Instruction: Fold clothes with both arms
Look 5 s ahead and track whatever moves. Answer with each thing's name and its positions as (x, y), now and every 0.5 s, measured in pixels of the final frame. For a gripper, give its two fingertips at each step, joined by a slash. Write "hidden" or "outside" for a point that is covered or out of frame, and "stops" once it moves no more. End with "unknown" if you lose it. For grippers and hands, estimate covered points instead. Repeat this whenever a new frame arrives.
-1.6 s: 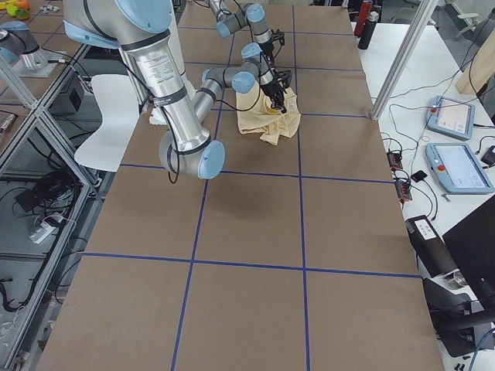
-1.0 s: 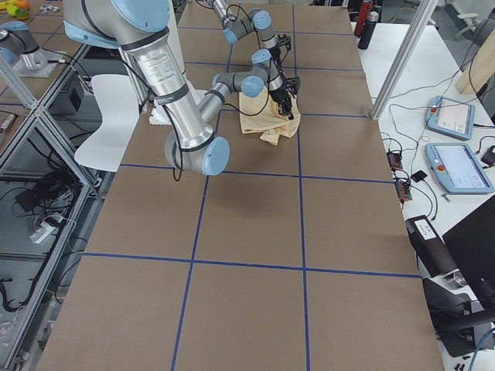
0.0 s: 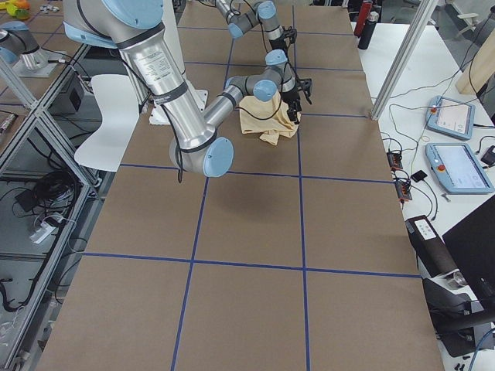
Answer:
pale yellow shirt: (269, 115) (269, 115) (269, 115) (269, 114) (268, 113) (268, 111) (278, 101) (289, 97) (300, 96) stops
robot's left gripper: (287, 63)/(284, 72) (278, 64)/(273, 71) (258, 74)/(254, 79) (246, 82)/(242, 87) (244, 86)/(243, 87) (253, 82)/(253, 82) (280, 70)/(280, 70) (315, 72)/(315, 72) (333, 76)/(333, 76) (331, 63)/(326, 71) (327, 59)/(321, 67)
robot's right gripper: (299, 112)/(297, 124) (292, 114)/(292, 128) (290, 115)/(290, 130) (290, 115)/(290, 130) (290, 115)/(290, 130) (290, 115)/(289, 130) (289, 115)/(289, 130) (289, 115)/(289, 130) (288, 114)/(288, 129) (288, 107)/(286, 121) (293, 100)/(289, 111)

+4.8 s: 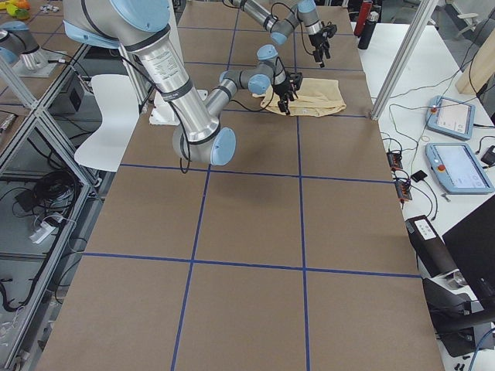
robot's right gripper: (292, 102)/(288, 114) (290, 101)/(287, 110) (290, 106)/(287, 114) (290, 108)/(287, 115) (289, 111)/(288, 112) (289, 111)/(289, 111) (292, 107)/(290, 113) (292, 108)/(289, 117) (292, 109)/(290, 116) (290, 110)/(289, 115) (288, 113)/(288, 114)

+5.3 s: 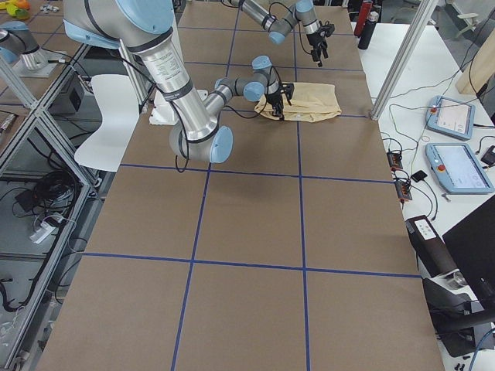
pale yellow shirt: (297, 102) (290, 109) stops
robot's left gripper: (326, 59)/(320, 67) (326, 59)/(320, 67) (325, 59)/(320, 67) (325, 59)/(320, 67) (325, 59)/(319, 67) (325, 60)/(319, 68) (325, 60)/(319, 68) (324, 61)/(318, 69) (324, 61)/(318, 69) (311, 65)/(307, 71) (274, 73)/(271, 78)
robot's right gripper: (282, 120)/(282, 120) (273, 128)/(273, 129) (273, 115)/(271, 124) (279, 104)/(277, 115) (279, 112)/(278, 114) (279, 113)/(278, 114) (281, 119)/(281, 119) (278, 131)/(278, 132) (279, 119)/(279, 127) (273, 108)/(273, 122) (270, 109)/(269, 124)

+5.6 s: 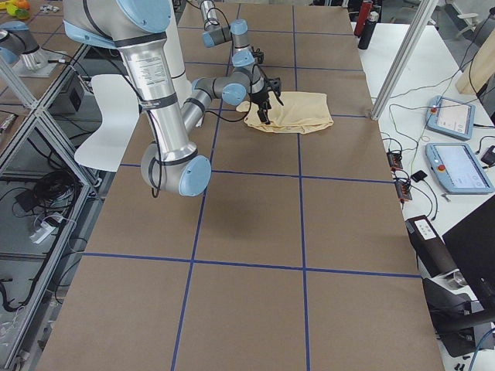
robot's right gripper: (269, 110)/(268, 124) (269, 110)/(268, 124) (268, 110)/(267, 124) (267, 110)/(267, 124) (267, 110)/(266, 124) (267, 110)/(266, 124) (267, 110)/(266, 124) (264, 111)/(262, 125) (266, 116)/(263, 129) (265, 118)/(261, 129) (265, 122)/(262, 130)

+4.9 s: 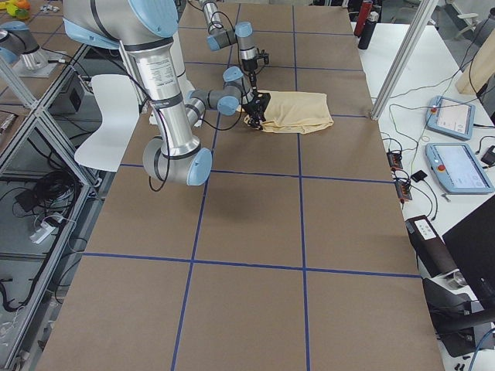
pale yellow shirt: (288, 112) (288, 112) (288, 112) (288, 112) (286, 111) (275, 108) (263, 106) (258, 105) (262, 108) (265, 111) (269, 112)
robot's left gripper: (255, 93)/(255, 93) (255, 93)/(255, 93) (255, 93)/(255, 93) (255, 93)/(255, 93) (255, 93)/(255, 93) (254, 90)/(254, 90) (243, 80)/(243, 80) (228, 72)/(228, 72) (238, 77)/(238, 77) (254, 77)/(254, 77) (269, 78)/(269, 79)
robot's right gripper: (264, 122)/(261, 130) (265, 123)/(263, 130) (266, 125)/(264, 130) (266, 125)/(264, 130) (266, 127)/(265, 127) (265, 122)/(265, 123) (247, 110)/(247, 110) (233, 104)/(233, 104) (245, 110)/(245, 110) (260, 109)/(260, 109) (269, 111)/(269, 111)

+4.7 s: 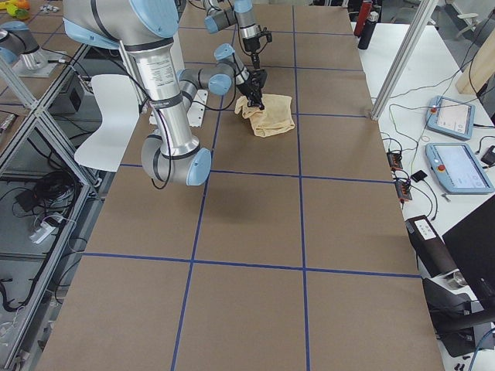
pale yellow shirt: (266, 111) (270, 113) (274, 114) (274, 114) (274, 114) (275, 114) (277, 114) (278, 114) (280, 115) (282, 115) (284, 115)
robot's left gripper: (259, 76)/(259, 77) (273, 80)/(273, 80) (283, 87)/(284, 87) (289, 84)/(289, 88) (299, 69)/(295, 76) (302, 64)/(298, 71) (302, 64)/(297, 71) (302, 64)/(297, 71) (302, 64)/(297, 71) (301, 64)/(297, 71) (301, 58)/(296, 66)
robot's right gripper: (263, 109)/(263, 109) (272, 113)/(272, 113) (280, 119)/(280, 119) (289, 110)/(287, 117) (283, 92)/(279, 105) (268, 94)/(263, 105) (270, 101)/(268, 106) (292, 109)/(292, 110) (307, 107)/(307, 114) (312, 98)/(312, 110) (309, 97)/(308, 109)

